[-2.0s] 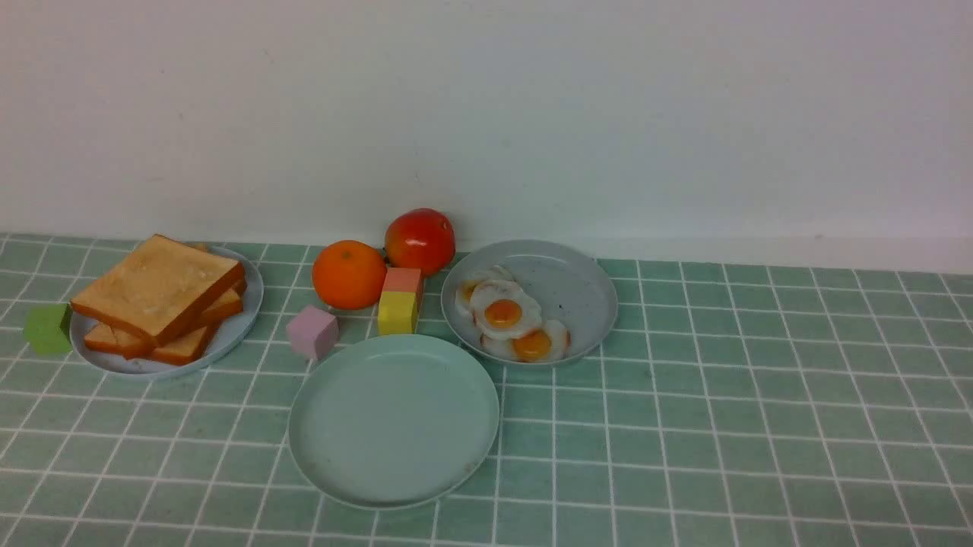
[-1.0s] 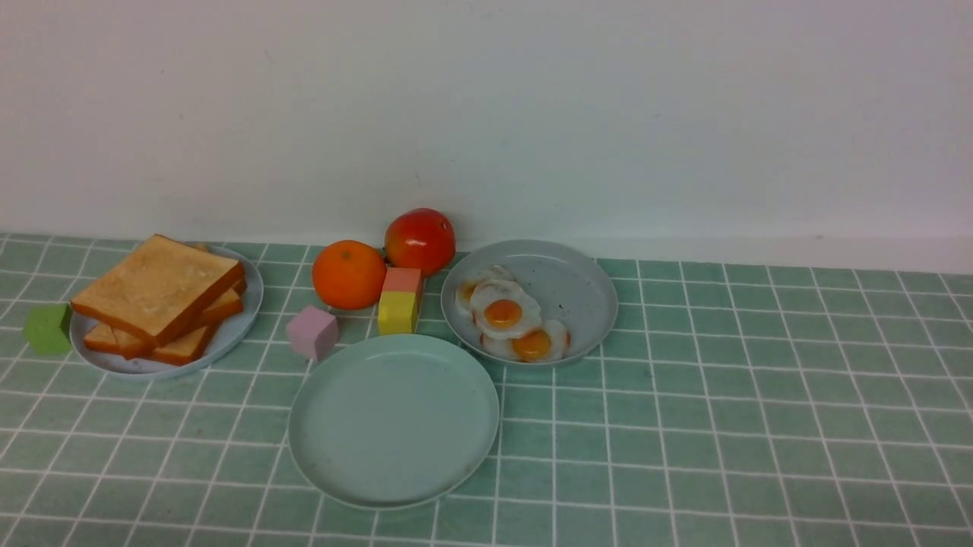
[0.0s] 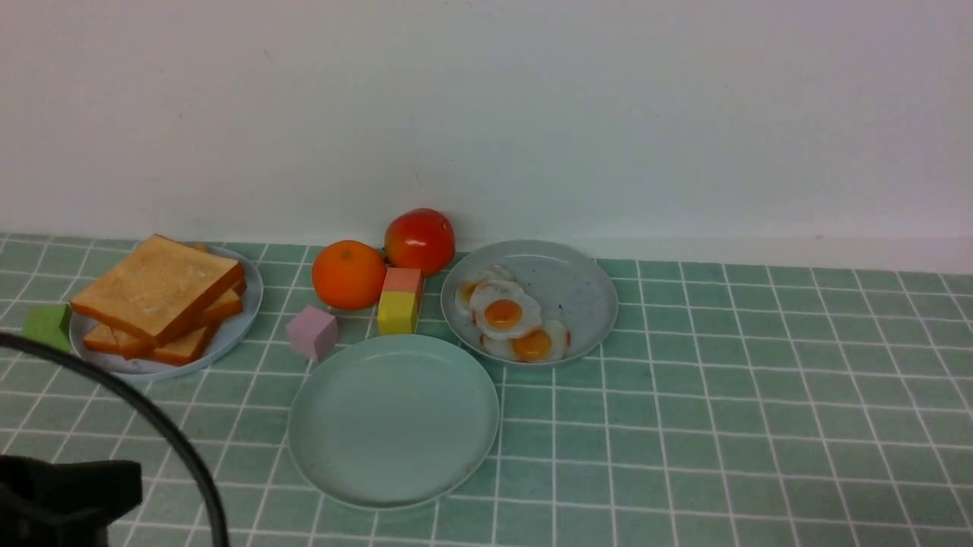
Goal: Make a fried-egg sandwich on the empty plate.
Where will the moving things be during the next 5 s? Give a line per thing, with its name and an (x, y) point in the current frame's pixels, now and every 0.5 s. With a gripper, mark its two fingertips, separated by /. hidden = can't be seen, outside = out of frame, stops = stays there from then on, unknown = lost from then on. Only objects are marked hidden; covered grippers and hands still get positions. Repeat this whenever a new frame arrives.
toast slice: (158, 287) (158, 287) (158, 287) (158, 288) (157, 290) (149, 269) (385, 369) (410, 403) (409, 412) stops
robot's left gripper: (125, 482)/(126, 482) (190, 426)/(190, 426) (187, 305)/(187, 306) (143, 284)/(178, 297) (146, 316)/(191, 335) (147, 280)/(161, 284) (369, 391)/(380, 403) (386, 412)/(415, 454) (330, 281)/(333, 282) (129, 473)/(129, 473) (54, 475)/(54, 475)
robot's right gripper: outside outside outside outside outside outside outside outside (754, 310)/(778, 307) (553, 313)/(575, 305) (507, 291)/(545, 287)

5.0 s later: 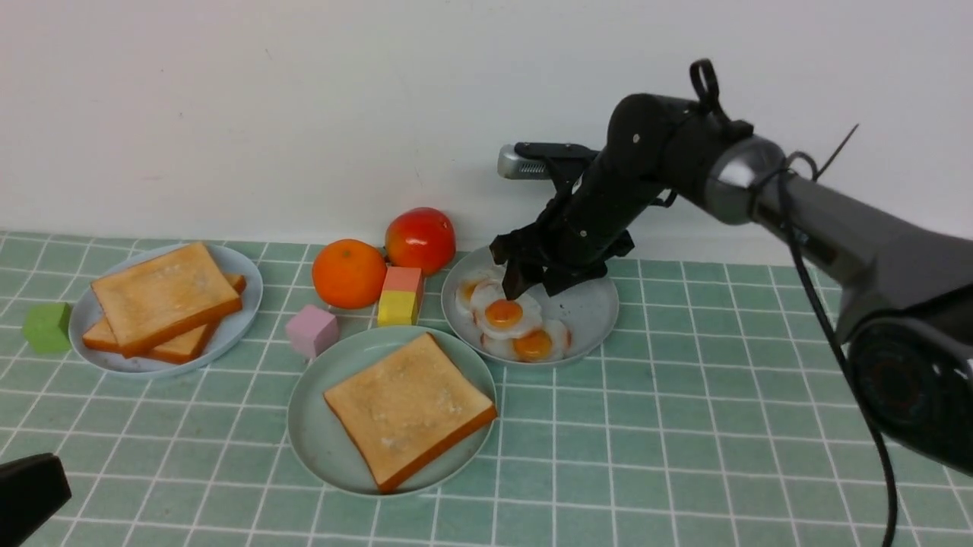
fried egg: (505, 311) (503, 311) (498, 315) (490, 316) (485, 317) (500, 303) (511, 292) (507, 283) (427, 330) (405, 362) (403, 388)
robot's right gripper: (507, 291)/(545, 287) (504, 296)/(541, 297) (490, 297)/(527, 303) (505, 302)/(528, 305) (506, 304)/(512, 305) (509, 270)/(512, 270) (515, 266)/(517, 266) (521, 248)/(524, 249) (435, 270)/(439, 270) (379, 370)/(382, 371) (407, 365)/(414, 365)

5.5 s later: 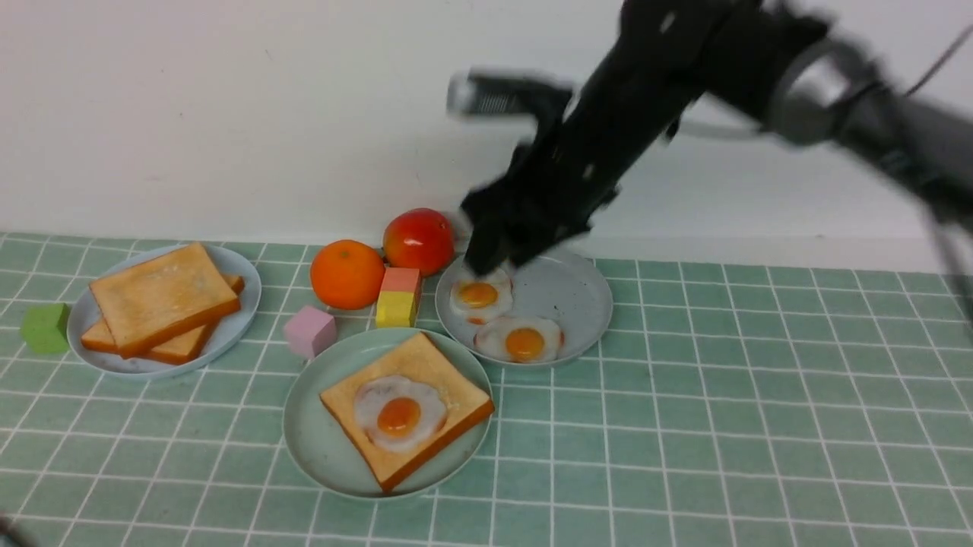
toast slice: (166, 298) (166, 298) (166, 298) (166, 298) (167, 295) (178, 293) (202, 298) (374, 381) (386, 399) stops
robot's left gripper: outside (280, 420)/(280, 420) (194, 329)/(194, 329) (145, 293)/(168, 312) (159, 297)/(187, 324) (176, 318)/(180, 321) (204, 281)/(204, 281) (404, 385)/(404, 385) (430, 401)/(432, 404) (419, 379)/(458, 412) (342, 312)/(342, 312)
robot's right gripper: (476, 261)/(510, 253) (826, 162)/(827, 161) outside outside outside outside outside outside outside outside outside

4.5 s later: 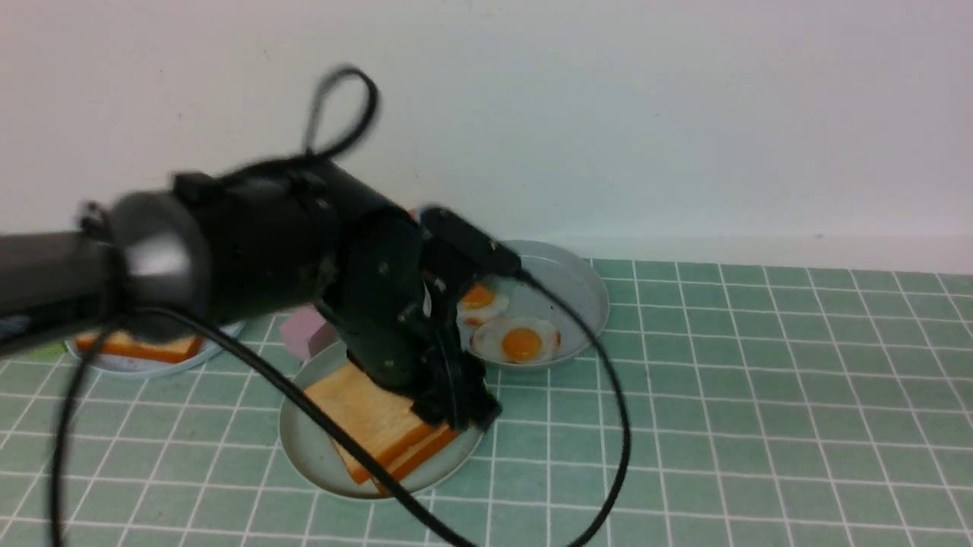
robot's left gripper: (419, 379)/(458, 412) (342, 312)/(342, 312) (248, 440)/(248, 440) (256, 488)/(257, 488) (257, 490)/(257, 490) (257, 491)/(257, 492) (256, 492)/(258, 493) (185, 478)/(185, 478) outside outside outside

